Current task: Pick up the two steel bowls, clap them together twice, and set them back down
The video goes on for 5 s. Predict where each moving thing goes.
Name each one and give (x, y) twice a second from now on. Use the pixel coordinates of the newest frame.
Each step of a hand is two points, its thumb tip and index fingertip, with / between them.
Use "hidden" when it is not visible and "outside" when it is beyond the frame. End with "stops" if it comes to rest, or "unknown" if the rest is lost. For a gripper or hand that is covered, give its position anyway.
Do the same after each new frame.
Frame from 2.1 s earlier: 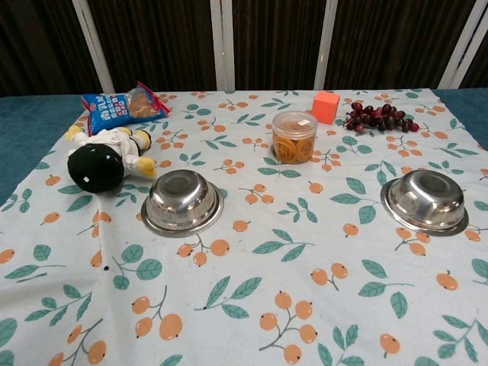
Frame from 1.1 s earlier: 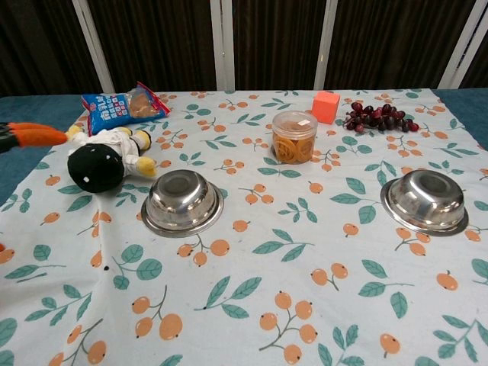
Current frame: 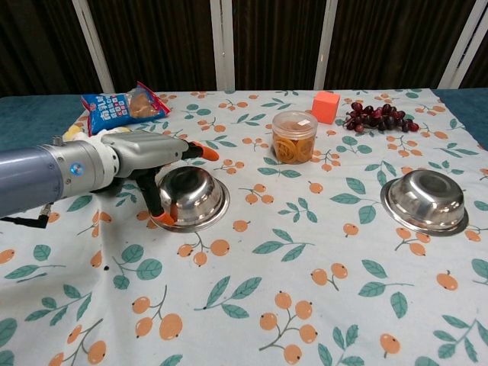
steel bowl: (189, 200) (191, 192) (189, 145) (154, 72) (136, 65) (140, 72) (146, 80) (149, 84) (158, 75) (180, 48) (216, 33)
steel bowl: (424, 203) (424, 203) (424, 203) (424, 203) (424, 203) (426, 202) (427, 201) (426, 195) (427, 154) (428, 80) (406, 34)
left robot hand: (174, 223)/(218, 158) (178, 221)/(218, 167) (174, 179)/(216, 114) (141, 111)/(182, 34) (123, 104)/(162, 30) (128, 110)/(166, 39) (133, 116)/(172, 47) (137, 120)/(174, 53) (146, 112)/(182, 39) (170, 89)/(200, 11) (207, 77)/(231, 0)
right robot hand: outside outside outside (479, 204)/(440, 129) (433, 214)/(387, 154) (439, 217)/(389, 164) (447, 220)/(396, 167) (445, 215)/(400, 163) (440, 174)/(407, 120) (436, 85)/(424, 46) (415, 12)/(418, 0)

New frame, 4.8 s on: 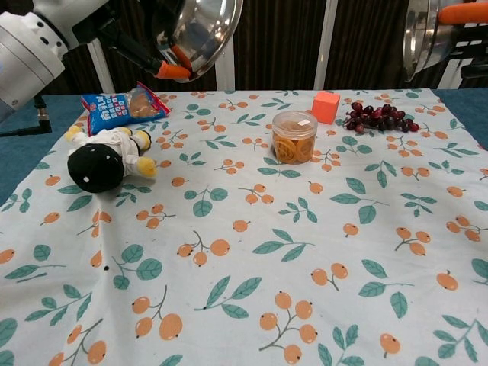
steel bowl: (197, 32) (244, 34) (268, 40) (285, 52) (294, 47) (272, 27) (291, 40) (308, 46) (286, 43) (246, 52) (201, 178)
steel bowl: (432, 32) (367, 37) (336, 50) (330, 47) (342, 42) (377, 29) (360, 42) (355, 40) (386, 28) (427, 29) (455, 152)
left robot hand: (190, 75)/(213, 0) (232, 79)/(258, 0) (254, 86)/(278, 0) (274, 101)/(294, 0) (279, 97)/(301, 0) (258, 73)/(282, 0) (272, 87)/(300, 0) (295, 95)/(316, 0) (271, 92)/(298, 0) (230, 101)/(273, 1) (180, 213)/(231, 149)
right robot hand: (438, 16)/(441, 0) (379, 7)/(385, 0) (346, 24)/(355, 4) (341, 15)/(349, 0) (357, 5)/(362, 0) (393, 0)/(396, 0) (377, 9)/(380, 0) (371, 2)/(375, 0) (403, 1)/(404, 0) (435, 38)/(427, 0) (474, 172)/(433, 116)

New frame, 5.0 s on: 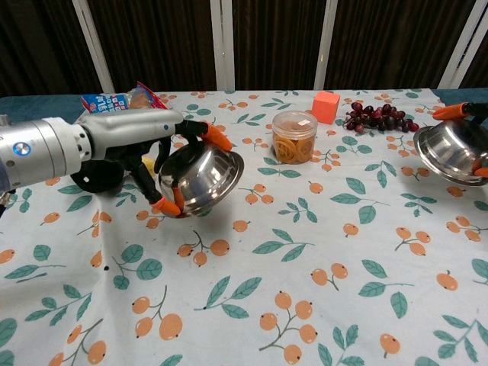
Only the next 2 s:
steel bowl: (201, 178) (194, 209) (195, 216) stops
steel bowl: (455, 152) (448, 195) (432, 203) stops
left robot hand: (180, 213)/(231, 149) (170, 239)/(223, 182) (170, 238)/(228, 170) (182, 212)/(239, 130) (66, 199)/(120, 96)
right robot hand: (474, 172)/(433, 116) (472, 217)/(422, 159) (468, 221)/(412, 162) (457, 210)/(402, 145) outside

